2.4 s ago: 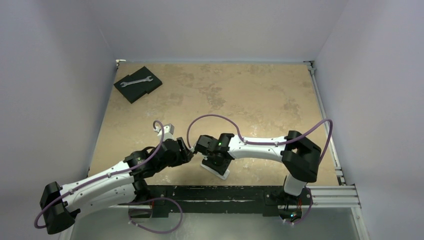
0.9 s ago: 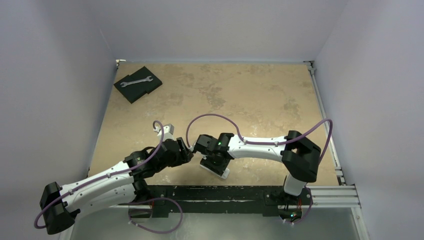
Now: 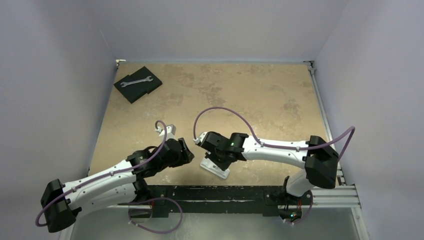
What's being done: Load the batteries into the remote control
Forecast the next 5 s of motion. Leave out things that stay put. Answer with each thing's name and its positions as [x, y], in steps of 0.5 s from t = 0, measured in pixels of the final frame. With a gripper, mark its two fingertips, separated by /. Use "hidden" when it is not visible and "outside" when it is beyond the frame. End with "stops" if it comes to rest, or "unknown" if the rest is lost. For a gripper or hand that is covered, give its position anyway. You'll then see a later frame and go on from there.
white remote control: [215, 169] [215, 169] [215, 169] [215, 169] [215, 169] [215, 169] [215, 169] [215, 169] [215, 169] [215, 169] [216, 160]
robot's right gripper: [221, 166]/[221, 166] [220, 167]/[220, 167] [219, 167]/[219, 167] [218, 168]/[218, 168] [218, 168]/[220, 167] [212, 170]/[223, 158] [211, 173]/[224, 160] [213, 177]/[225, 164] [215, 174]/[222, 166] [215, 174]/[222, 166] [215, 168]/[223, 162]

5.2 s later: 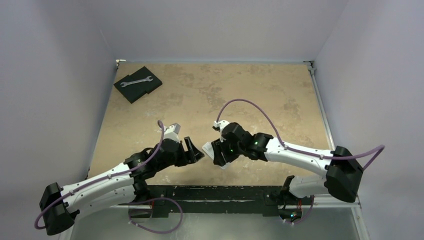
white remote control: [216, 156] [218, 151] [219, 146] [219, 148] [217, 148] [215, 149] [215, 149] [215, 149] [215, 149] [214, 150] [214, 153]
robot's left gripper: [193, 157]/[204, 155] [198, 152]/[205, 149] [204, 147]/[210, 146] [210, 141]/[213, 140] [213, 136]/[216, 136] [213, 136]/[215, 136] [213, 137]/[216, 137] [213, 137]/[215, 137] [213, 137]/[215, 137] stops
robot's right gripper: [214, 162]/[223, 157] [217, 156]/[225, 153] [218, 151]/[222, 150] [220, 153]/[220, 154] [218, 156]/[215, 157] stops

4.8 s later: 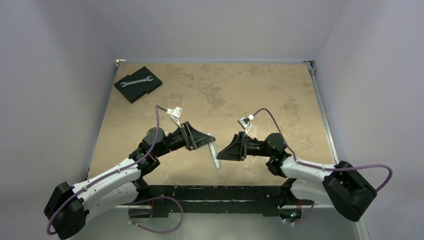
white remote control: [213, 151] [214, 156] [215, 160] [215, 159] [215, 158] [217, 157] stops
robot's left gripper: [212, 139]/[214, 139] [209, 139]/[213, 138] [214, 148]/[222, 148] [214, 147]/[223, 148] [214, 147]/[223, 147] [214, 147]/[223, 147] [215, 145]/[225, 146] [212, 142]/[227, 143] [211, 137]/[228, 139] [200, 132]/[218, 136] [187, 126]/[206, 131]
robot's right gripper: [218, 157]/[216, 157] [217, 150]/[221, 146] [229, 136]/[242, 133] [233, 138]/[247, 135] [236, 139]/[251, 136] [237, 142]/[251, 138] [237, 143]/[251, 139] [235, 144]/[249, 140] [237, 142]/[252, 139] [240, 134]/[257, 134] [247, 118]/[266, 120]

